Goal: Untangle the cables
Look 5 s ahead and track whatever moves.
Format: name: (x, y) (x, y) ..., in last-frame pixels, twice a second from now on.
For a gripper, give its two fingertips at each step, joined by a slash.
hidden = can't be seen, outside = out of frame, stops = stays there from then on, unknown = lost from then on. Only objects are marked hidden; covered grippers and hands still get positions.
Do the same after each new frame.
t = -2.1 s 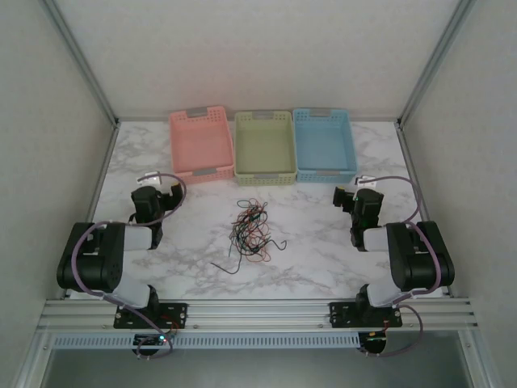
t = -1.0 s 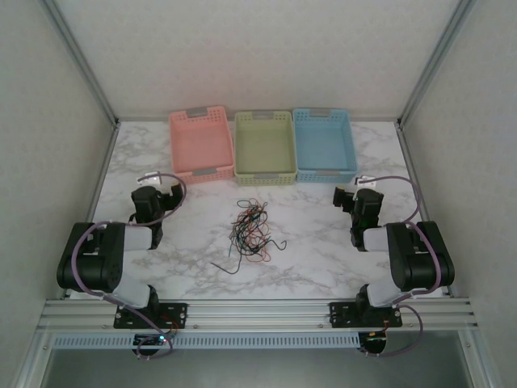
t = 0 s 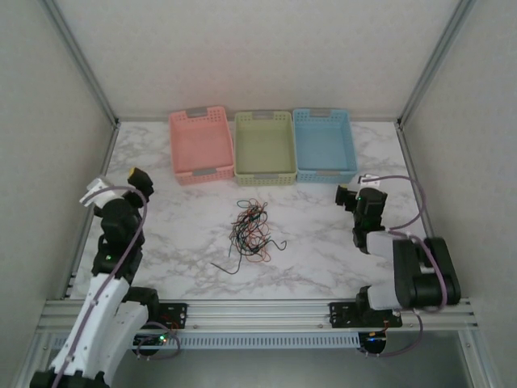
orange cable: (252, 229) (252, 229) (252, 229) (252, 229) (252, 229) (251, 228) (246, 225) (241, 221) (237, 215) stops
green cable: (250, 220) (250, 220) (250, 220) (250, 220) (250, 220) (249, 219) (245, 216) (241, 213) (239, 205) (238, 198) (238, 197)
red cable: (255, 242) (255, 242) (255, 242) (255, 242) (255, 242) (255, 242) (251, 240) (247, 237) (244, 229) stops
black cable bundle: (249, 235) (249, 235) (249, 235) (249, 235) (249, 235) (248, 235) (246, 233) (243, 230) (240, 223) (237, 217) (235, 219)
robot's left gripper: (105, 193)/(128, 171) (138, 200)/(161, 181) (128, 222)/(156, 209) (124, 224)/(152, 210) (123, 224)/(151, 210) (123, 224)/(152, 210) (124, 223)/(153, 209) (161, 211)/(182, 201) (191, 192)/(212, 189) (225, 193)/(245, 196) (232, 189)/(248, 193)
robot's right gripper: (346, 185)/(373, 190) (340, 176)/(360, 182) (273, 197)/(288, 194) (225, 200)/(238, 192) (234, 207)/(244, 198) (239, 206)/(242, 203) (232, 179)/(233, 179) (236, 169)/(236, 169) (240, 169)/(240, 169) stops

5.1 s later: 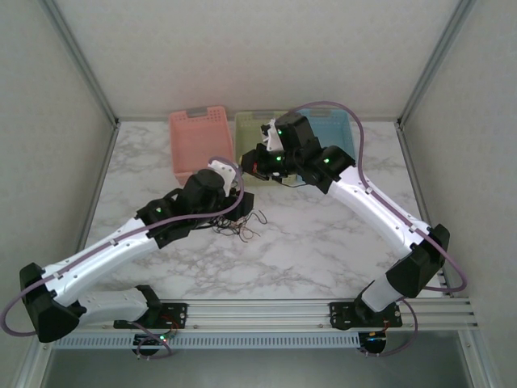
orange cable: (235, 213) (237, 209) (236, 201) (211, 204) (175, 207) (153, 200) (132, 197) (121, 193) (106, 179) (206, 166) (246, 107)
green cable: (238, 197) (243, 193) (257, 183) (273, 186) (284, 205) (297, 219) (309, 220) (315, 216) (317, 215) (317, 218) (315, 219)
red cable: (242, 228) (242, 226) (249, 219) (243, 224) (230, 226) (232, 232) (232, 240) (242, 243) (250, 269) stops
black cable bundle: (235, 220) (238, 219) (247, 211) (244, 213) (240, 220) (244, 231) (246, 237) (252, 233) (258, 233) stops
robot's left gripper: (232, 188)/(248, 193) (237, 191)/(237, 191) (212, 201)/(213, 201) (179, 200)/(179, 200) (155, 181)/(155, 181) (125, 161)/(125, 161) (86, 159)/(87, 159) (66, 149)/(66, 149) (98, 138)/(98, 138) (177, 118)/(178, 118) (232, 72)/(233, 72)
robot's right gripper: (239, 166)/(239, 166) (242, 164)/(242, 164) (272, 152)/(273, 152) (295, 161)/(295, 161) (302, 190)/(303, 190) (318, 207)/(319, 207) (343, 207)/(343, 207) (357, 204)/(358, 204) (348, 198)/(349, 199) (338, 194)/(344, 198) (336, 209)/(344, 214)

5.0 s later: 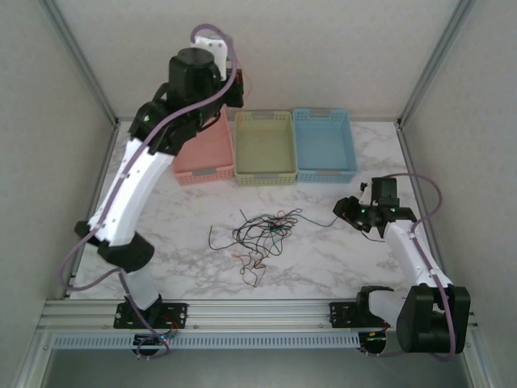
orange cable: (246, 107) (256, 109) (257, 141) (260, 149) (262, 145) stops
robot's left gripper: (232, 72)/(232, 72) (252, 61)/(252, 61) (264, 90)/(264, 90) (255, 105)/(266, 105) (249, 115)/(270, 114) (200, 142)/(225, 144) (180, 185)/(203, 186) (177, 196)/(200, 197) (186, 210)/(207, 210) (202, 221)/(222, 220) (199, 219)/(220, 218)
robot's right gripper: (336, 209)/(344, 214) (336, 212)/(345, 218) (335, 212)/(344, 217) (335, 212)/(344, 217) (335, 211)/(344, 218) (340, 212)/(350, 220) (338, 211)/(342, 214) (341, 195)/(341, 195) (341, 176)/(341, 176) (332, 199)/(341, 205) (334, 210)/(343, 215)

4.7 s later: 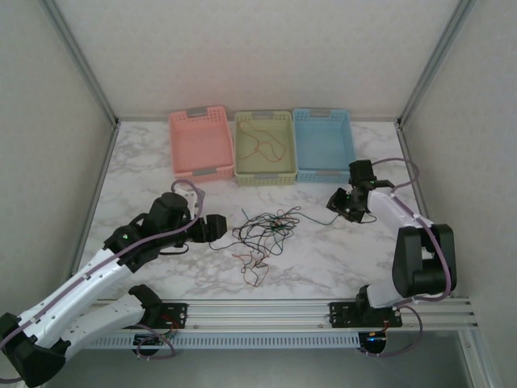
green cable: (315, 217) (314, 217) (305, 205) (307, 166) (305, 166) (312, 161) (319, 156) (321, 143) (318, 137) (315, 143) (316, 145)
red cable: (251, 269) (251, 269) (251, 269) (276, 252) (306, 242) (307, 237) (308, 232) stops
black cable bundle: (260, 231) (260, 231) (261, 230) (276, 218) (279, 222) (274, 220) (269, 217) stops
robot's left gripper: (201, 220)/(222, 219) (199, 219)/(220, 218) (199, 220)/(219, 219) (210, 219)/(229, 219) (243, 216)/(261, 225) (263, 216)/(279, 226) (237, 217)/(254, 228) (212, 214)/(233, 222) (203, 219)/(225, 226) stops
robot's right gripper: (331, 207)/(340, 212) (336, 211)/(342, 214) (324, 188)/(324, 188) (323, 146)/(323, 147) (321, 147)/(321, 147) (323, 148)/(323, 148) (345, 146)/(346, 146) (358, 114)/(358, 114) (344, 97)/(345, 97) (326, 117)/(332, 120) (322, 115)/(333, 120)

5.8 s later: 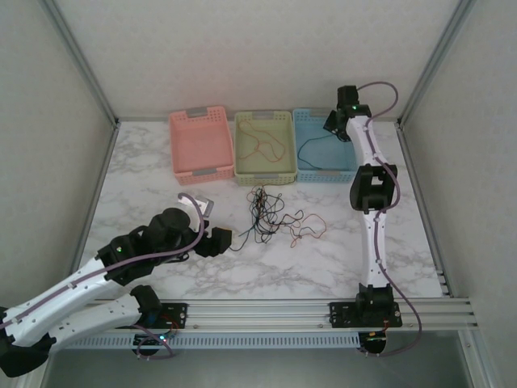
green cable: (317, 147) (317, 147) (318, 147) (320, 145) (322, 134) (322, 123) (317, 133) (316, 144) (317, 144) stops
robot's left gripper: (205, 220)/(227, 227) (208, 221)/(231, 228) (210, 222)/(232, 229) (210, 222)/(233, 229) (210, 222)/(233, 229) (231, 202)/(254, 211) (237, 204)/(259, 212) (230, 207)/(252, 215) (232, 207)/(254, 216) stops
robot's right gripper: (330, 125)/(340, 130) (334, 123)/(342, 128) (333, 127)/(340, 132) (335, 128)/(335, 128) (334, 107)/(334, 107) (328, 98)/(328, 99) (324, 112)/(325, 112) (321, 128)/(321, 128) (324, 129)/(324, 130) (329, 126)/(329, 126) (322, 128)/(328, 136)

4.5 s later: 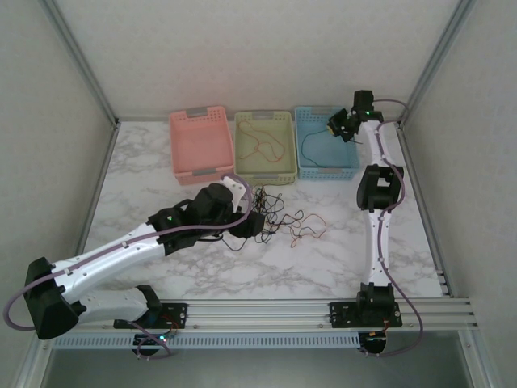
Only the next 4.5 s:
red cable: (308, 230) (308, 230) (308, 230) (308, 230) (308, 230) (308, 230) (306, 228) (301, 218) (302, 186) (309, 132)
robot's left gripper: (238, 206)/(260, 214) (234, 205)/(256, 213) (226, 204)/(248, 212) (209, 207)/(232, 214) (194, 213)/(218, 217) (193, 216)/(217, 219) (193, 216)/(217, 218) (198, 217)/(222, 220) (218, 220)/(241, 224) (233, 217)/(253, 224)
robot's right gripper: (329, 126)/(329, 126) (322, 129)/(328, 137) (328, 107)/(336, 114) (307, 137)/(317, 142) (313, 172)/(323, 174) (316, 213)/(327, 215) (317, 222)/(322, 223) (311, 191)/(312, 191) (319, 147)/(319, 147) (318, 97)/(318, 97)

